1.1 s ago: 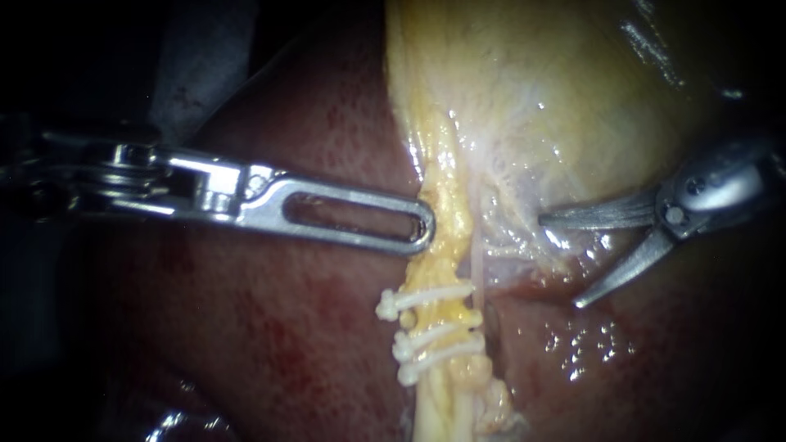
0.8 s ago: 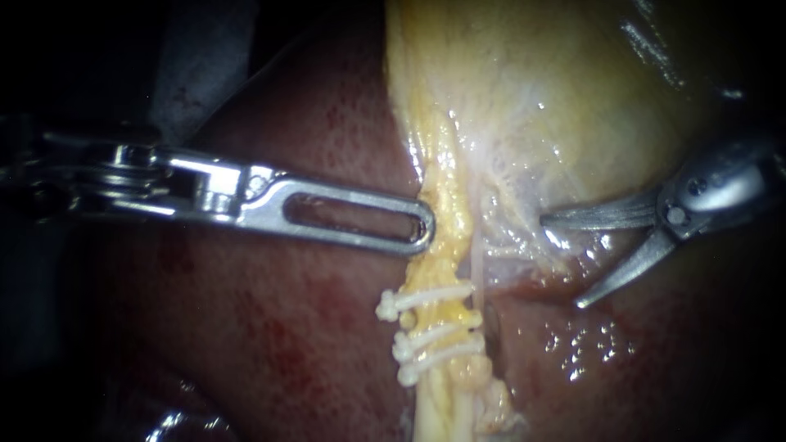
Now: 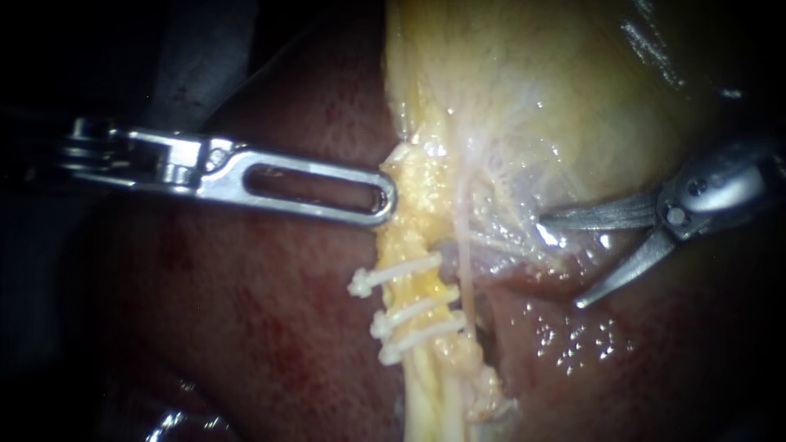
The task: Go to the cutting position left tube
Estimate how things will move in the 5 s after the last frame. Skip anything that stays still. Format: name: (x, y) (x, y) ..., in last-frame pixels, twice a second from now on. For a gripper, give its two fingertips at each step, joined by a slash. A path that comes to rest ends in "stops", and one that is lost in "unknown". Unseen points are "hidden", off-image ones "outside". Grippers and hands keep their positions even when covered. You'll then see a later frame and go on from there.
yellowish duct with white clips: (418, 300) (405, 291) (408, 298) (410, 304) (413, 309) (416, 313) stops
left gripper: (395, 199)/(388, 198) (375, 188)/(367, 187) (379, 199)/(372, 196) (384, 206)/(376, 203) (388, 212)/(381, 210) (393, 219)/(386, 216) (398, 221)/(391, 219) (401, 219)/(393, 217) (402, 217)/(395, 215) stops
right gripper (curved scissors): (539, 220)/(576, 304) (538, 221)/(574, 306) (511, 201)/(529, 282) (486, 231)/(499, 297) (462, 262)/(469, 312) (442, 273)/(447, 317) (422, 282)/(422, 320) (405, 288)/(394, 320) (394, 292)/(376, 322) (386, 296)/(365, 328) (383, 298)/(360, 330)

